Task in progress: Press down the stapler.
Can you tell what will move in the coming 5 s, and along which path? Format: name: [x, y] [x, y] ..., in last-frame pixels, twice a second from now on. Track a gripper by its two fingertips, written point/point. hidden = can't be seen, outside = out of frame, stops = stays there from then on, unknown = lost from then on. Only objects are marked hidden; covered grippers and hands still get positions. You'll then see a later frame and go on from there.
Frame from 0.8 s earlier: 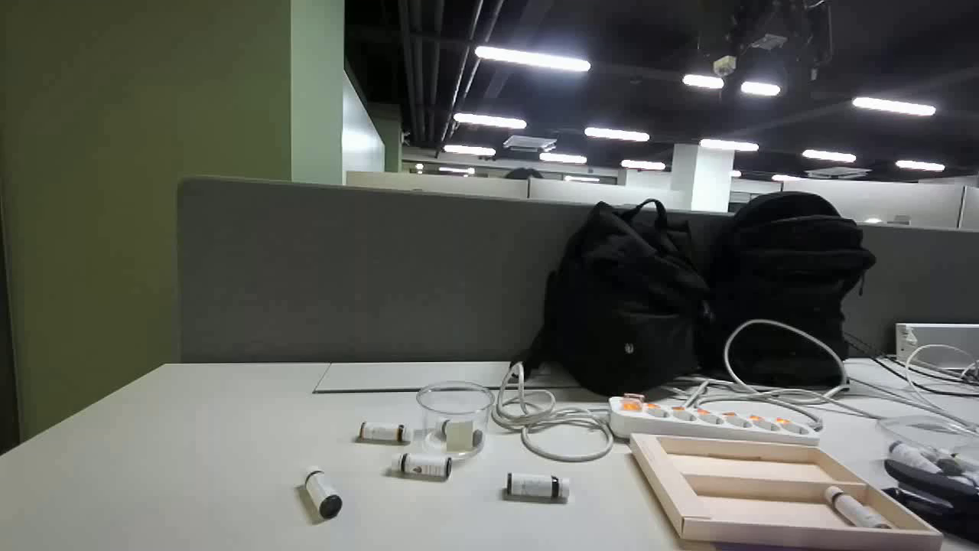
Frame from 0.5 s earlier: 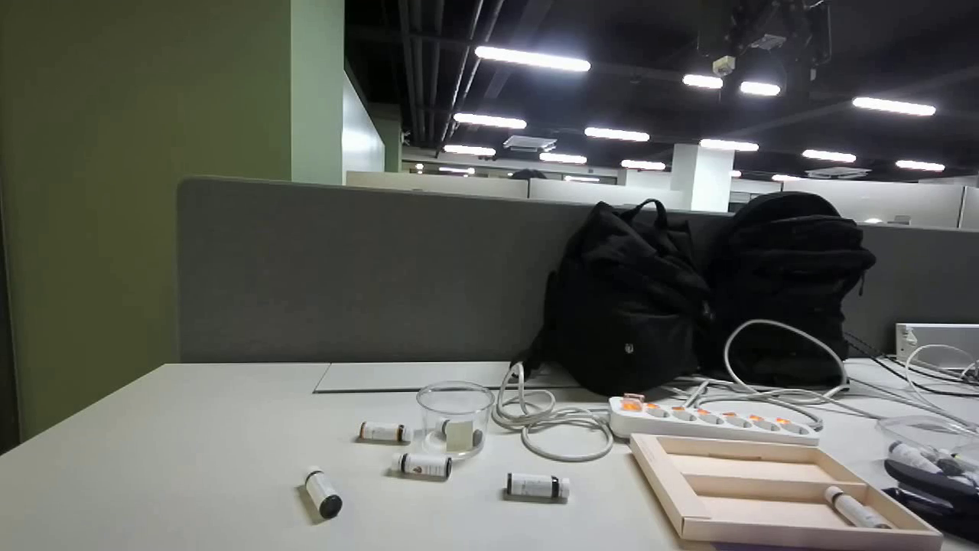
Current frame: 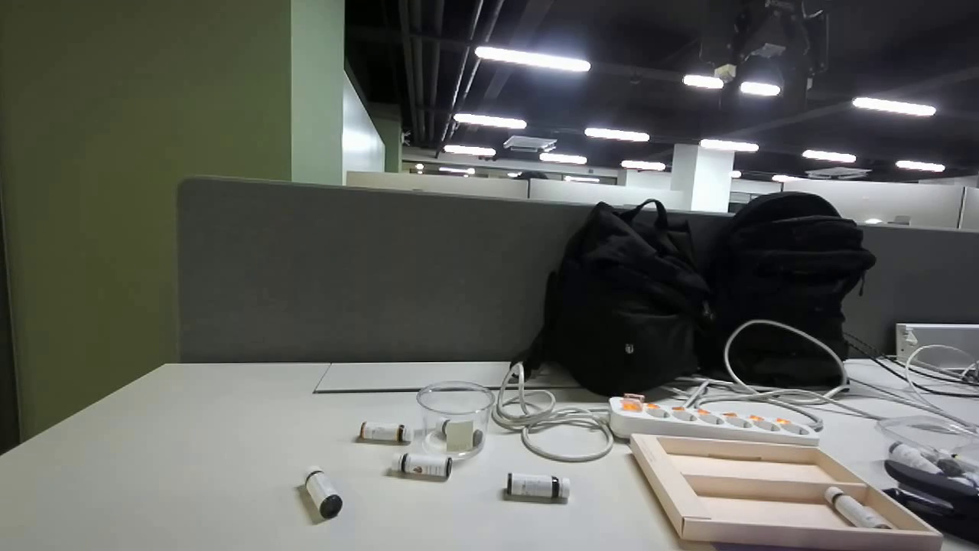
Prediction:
robot gripper: [728, 115]/[797, 118] [806, 161]/[857, 165] [829, 216]/[871, 221] [849, 272]/[880, 276] [881, 324]/[899, 335] [903, 362]/[912, 380] [907, 381]/[914, 400] [914, 415]/[920, 435] [906, 439]/[912, 458] [901, 455]/[907, 472] [902, 463]/[906, 476]

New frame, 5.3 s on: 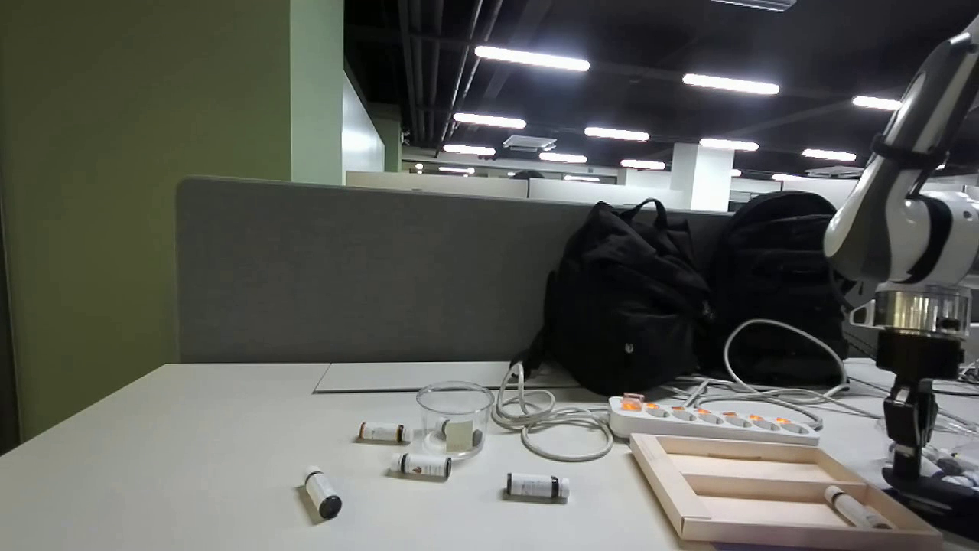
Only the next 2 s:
robot gripper: [903, 467]/[906, 478] [904, 482]/[907, 488] [902, 467]/[905, 473] [895, 415]/[902, 421] [898, 379]/[915, 384]

